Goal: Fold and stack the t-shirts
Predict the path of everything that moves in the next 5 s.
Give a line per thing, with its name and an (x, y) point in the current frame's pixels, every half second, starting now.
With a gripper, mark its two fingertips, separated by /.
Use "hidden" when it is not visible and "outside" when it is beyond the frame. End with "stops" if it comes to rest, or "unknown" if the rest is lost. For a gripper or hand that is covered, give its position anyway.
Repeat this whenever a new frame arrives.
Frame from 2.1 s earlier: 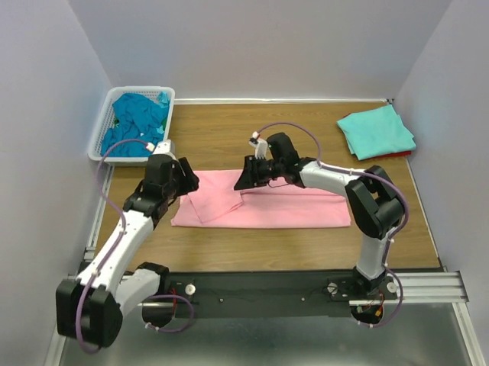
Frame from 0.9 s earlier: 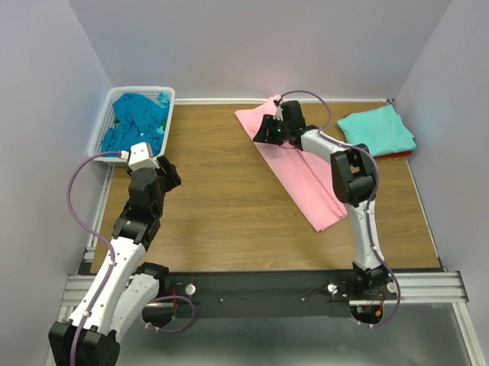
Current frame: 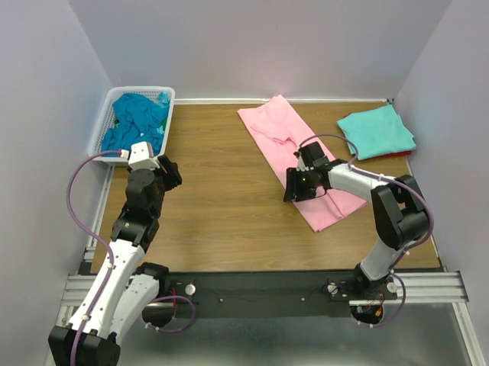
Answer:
pink t-shirt: (303, 163) (277, 180) (272, 183) (272, 183) (272, 183) (272, 183) (272, 183) (272, 183) (272, 183) (271, 186) (269, 186)
robot's left gripper: (157, 167)/(175, 163) (158, 166)/(176, 162) (183, 173)/(202, 172) (214, 206)/(232, 208) (220, 219)/(237, 221) (227, 227)/(243, 231) (234, 240)/(246, 244) (234, 244)/(243, 247) (239, 246)/(244, 247) (243, 248)/(243, 248) (245, 243)/(245, 243)
robot's right gripper: (284, 200)/(295, 200) (229, 213)/(239, 211) (273, 203)/(286, 203) (299, 233)/(314, 233) (302, 241)/(311, 241) (303, 246)/(309, 246) (305, 246)/(305, 246) (305, 246)/(305, 246) (305, 246)/(305, 246) (305, 246)/(305, 246) (306, 237)/(306, 237)

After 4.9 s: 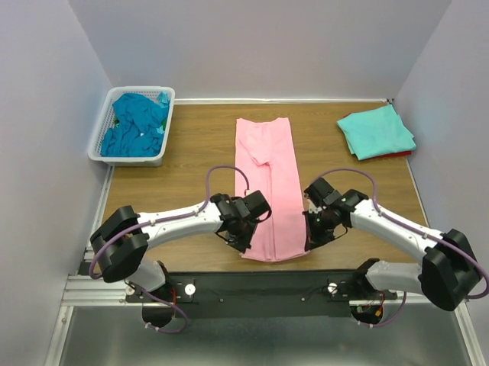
pink t-shirt: (269, 191) (269, 169) (268, 160) (268, 157) (268, 157) (267, 158) (267, 158) (265, 158) (261, 158) (260, 159) (264, 161)
robot's left gripper: (244, 251)/(244, 251) (247, 187)/(247, 187) (237, 159)/(237, 159) (240, 150)/(240, 150) (237, 157)/(237, 157) (228, 157)/(238, 157) (255, 166)/(259, 166) (253, 181)/(254, 181) (246, 187)/(248, 187) (246, 176)/(253, 176) (245, 196)/(249, 195)
robot's right gripper: (307, 248)/(307, 248) (301, 182)/(301, 182) (301, 152)/(301, 152) (298, 151)/(298, 151) (295, 154)/(295, 154) (292, 152)/(296, 152) (281, 154)/(285, 153) (272, 152)/(276, 152) (267, 146)/(271, 146) (272, 174)/(275, 175) (290, 186)/(292, 191)

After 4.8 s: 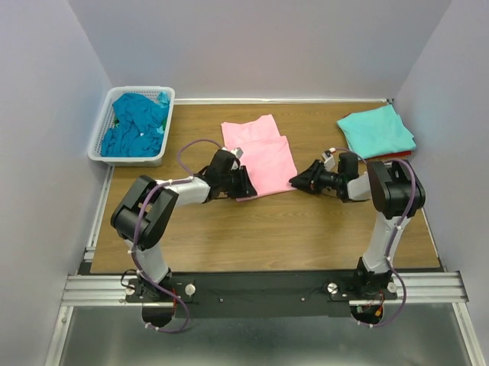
pink t-shirt: (260, 159) (271, 165) (272, 165) (274, 162) (275, 165) stops
robot's left gripper: (251, 194)/(256, 193) (230, 197)/(234, 196) (247, 151)/(252, 149) (249, 159)/(254, 158) (230, 148)/(244, 146) (226, 177)/(243, 178) (229, 186)/(246, 188) (231, 188)/(248, 191) (234, 193)/(251, 195) (238, 199)/(248, 201) (247, 200)/(247, 200)
robot's right gripper: (290, 181)/(291, 185) (293, 194)/(295, 198) (287, 152)/(290, 155) (288, 149)/(290, 153) (292, 150)/(301, 154) (306, 196)/(318, 198) (304, 197)/(315, 199) (305, 198)/(312, 198) (304, 197)/(304, 197) stops

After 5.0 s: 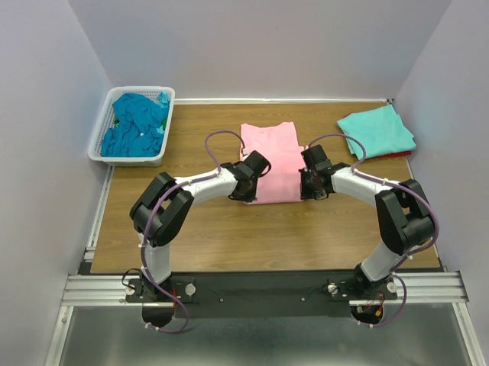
pink t-shirt: (274, 165) (267, 191) (265, 215) (268, 204) (270, 197) (270, 196) (270, 196) (267, 191) (267, 188) (269, 182) (271, 183)
robot's left gripper: (246, 200)/(246, 200) (235, 227)/(235, 227) (233, 219)/(233, 219) (234, 188)/(234, 188) (237, 179)/(241, 179) (240, 176)/(245, 176) (253, 187)/(255, 187) (237, 174)/(245, 173) (247, 173)/(253, 172) (241, 165)/(246, 163) (247, 195)/(252, 192)
robot's right gripper: (303, 197)/(303, 197) (300, 222)/(300, 222) (301, 209)/(301, 209) (300, 184)/(300, 184) (300, 188)/(305, 188) (297, 168)/(303, 168) (286, 187)/(288, 187) (289, 165)/(295, 167) (280, 168)/(284, 172) (285, 161)/(288, 167) (279, 189)/(282, 197)

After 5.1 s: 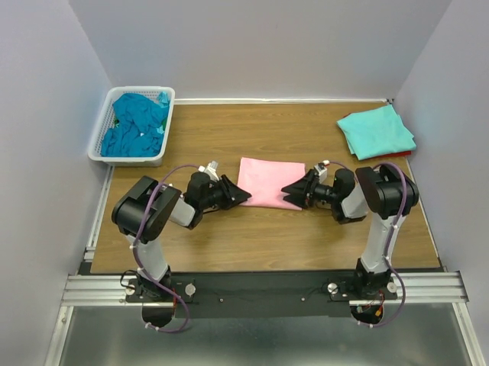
robot's left gripper: (247, 197)/(250, 194) (239, 183)/(243, 180) (233, 179)/(239, 176) (258, 157)/(271, 160) (304, 191)/(312, 202) (306, 204)/(310, 213) (306, 210)/(306, 210) (304, 209)/(304, 209) (304, 205)/(304, 205) (303, 203)/(303, 203) (305, 201)/(305, 201)
robot's right gripper: (282, 189)/(284, 197) (269, 177)/(269, 183) (252, 183)/(256, 190) (294, 150)/(303, 157) (337, 176)/(349, 187) (335, 178)/(349, 191) (334, 180)/(349, 194) (323, 184)/(334, 200) (303, 183)/(310, 197) (292, 185)/(298, 195) (296, 195)/(296, 195)

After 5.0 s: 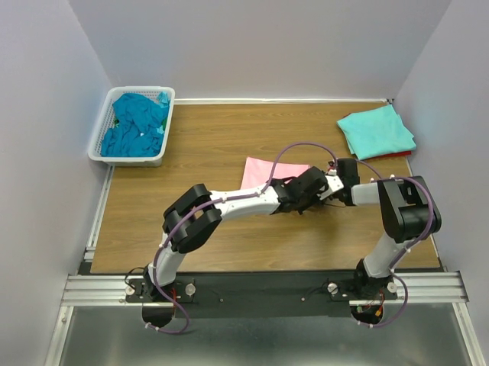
pink t-shirt: (276, 184) (283, 175) (308, 155) (337, 148) (350, 137) (358, 127) (361, 129) (374, 132) (380, 130) (383, 130) (386, 130)
robot's left gripper: (305, 201)/(305, 201) (282, 157)/(293, 168) (203, 149)/(222, 155) (192, 147)/(213, 150) (192, 148)/(213, 151) (194, 150)/(215, 153) (196, 152)/(216, 156) (198, 155)/(218, 159) stops
robot's right gripper: (296, 195)/(296, 195) (305, 178)/(305, 178) (334, 151)/(334, 151) (362, 137)/(362, 137) (368, 117)/(368, 117) (378, 111)/(378, 111) (388, 115)/(388, 115) (401, 127)/(401, 127) (408, 122)/(408, 122) (407, 121)/(415, 121) (405, 121)/(426, 121)

